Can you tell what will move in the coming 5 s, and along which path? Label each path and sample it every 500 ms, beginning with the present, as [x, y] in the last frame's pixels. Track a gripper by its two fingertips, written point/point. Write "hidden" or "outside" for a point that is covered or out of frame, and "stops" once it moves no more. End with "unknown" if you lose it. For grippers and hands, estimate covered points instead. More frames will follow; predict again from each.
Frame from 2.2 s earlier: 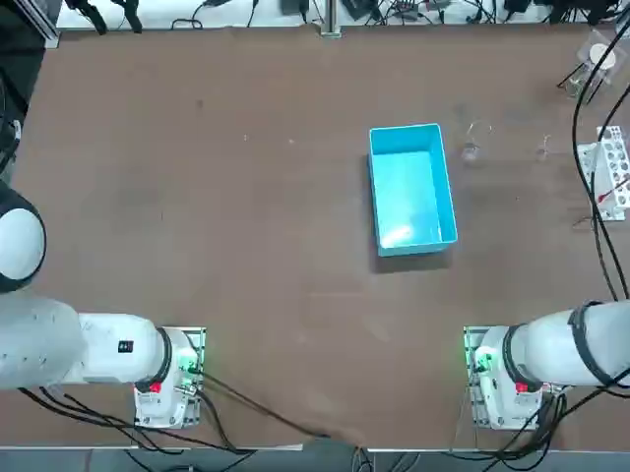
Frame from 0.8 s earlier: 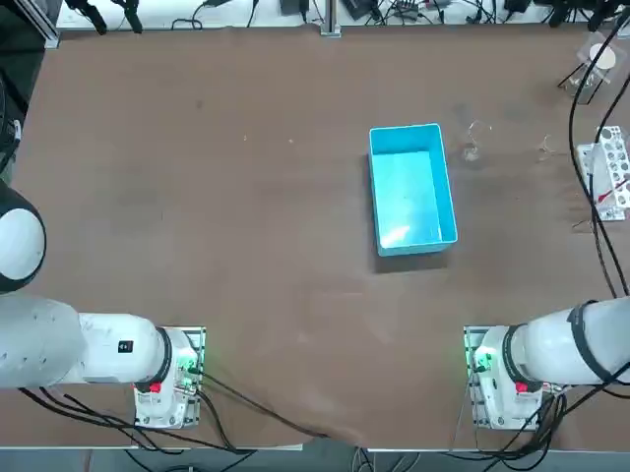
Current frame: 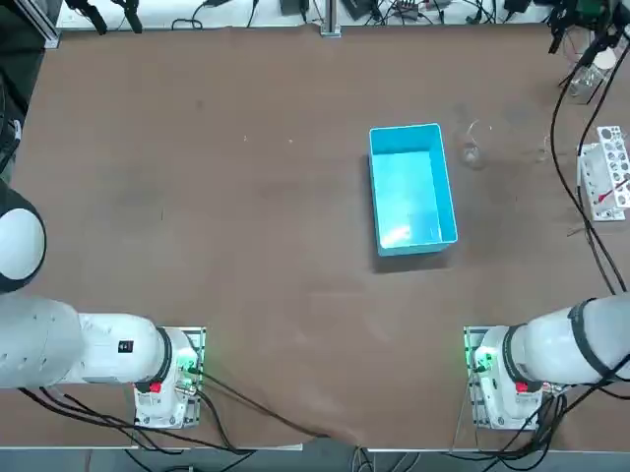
right gripper: [551, 53]/[584, 65] [550, 64]/[577, 85] [550, 79]/[572, 100] [547, 94]/[569, 111] [543, 110]/[567, 121] [542, 119]/[567, 127] [544, 128]/[569, 133] [548, 135]/[573, 138] [551, 141]/[577, 143] [555, 147]/[581, 148] [559, 149]/[585, 151]

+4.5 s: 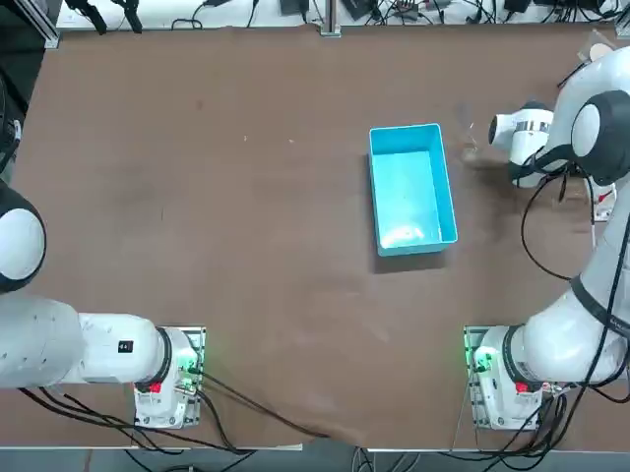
right gripper: [555, 147]/[581, 148] [559, 149]/[585, 151] [564, 151]/[589, 153] [569, 154]/[593, 156] [571, 155]/[594, 157] [573, 156]/[595, 158] [574, 156]/[597, 158] [574, 156]/[597, 158] [575, 156]/[597, 158] [577, 156]/[595, 158] [581, 157]/[592, 158]

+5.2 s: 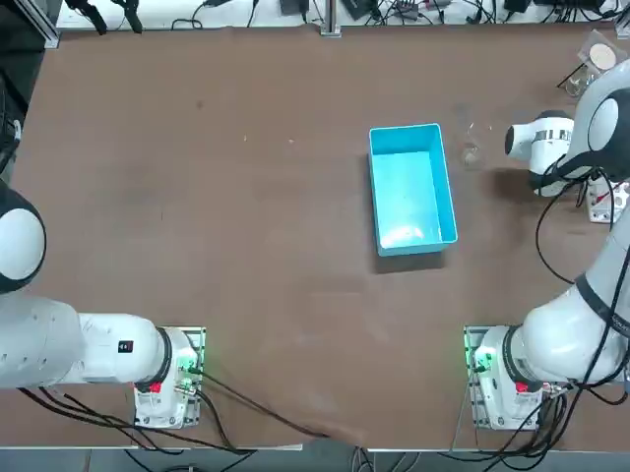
right gripper: [583, 157]/[591, 158] [583, 157]/[591, 158] [584, 154]/[592, 155] [587, 147]/[595, 148] [591, 139]/[598, 140] [594, 130]/[602, 131] [597, 120]/[605, 121] [598, 99]/[606, 100] [588, 80]/[596, 81] [577, 61]/[585, 62] [563, 51]/[571, 52]

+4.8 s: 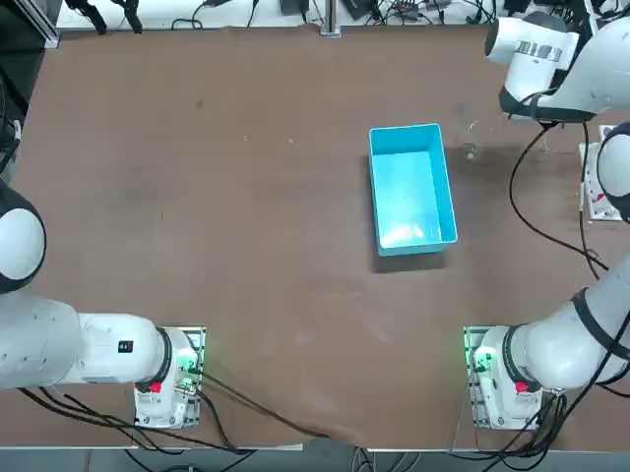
right gripper: [571, 55]/[579, 56] [555, 46]/[563, 47] [543, 40]/[551, 41] [519, 45]/[527, 46] [495, 51]/[502, 52] [482, 61]/[490, 62] [481, 78]/[489, 79] [477, 93]/[485, 94] [473, 105]/[481, 106] [471, 112]/[479, 113] [468, 116]/[478, 117]

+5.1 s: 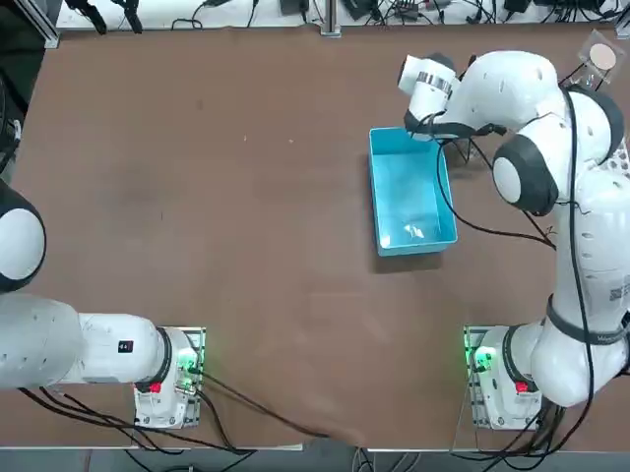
right gripper: [468, 117]/[477, 118] [461, 109]/[483, 113] [465, 75]/[488, 80] [501, 58]/[525, 64] [537, 41]/[561, 48] [572, 54]/[596, 62] [578, 93]/[601, 100] [572, 130]/[596, 136] [569, 148]/[593, 152] [567, 157]/[591, 160] [566, 164]/[589, 167]

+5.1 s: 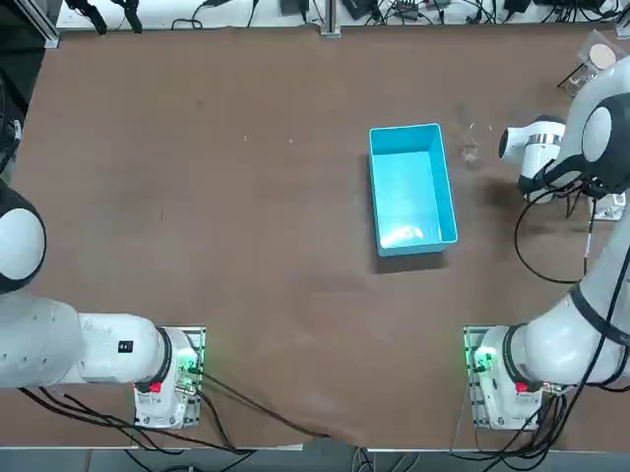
right gripper: [565, 166]/[589, 168] [568, 169]/[591, 171] [570, 170]/[593, 172] [570, 170]/[593, 172] [571, 170]/[593, 172] [572, 171]/[592, 173] [574, 171]/[591, 173] [578, 171]/[588, 172] stops

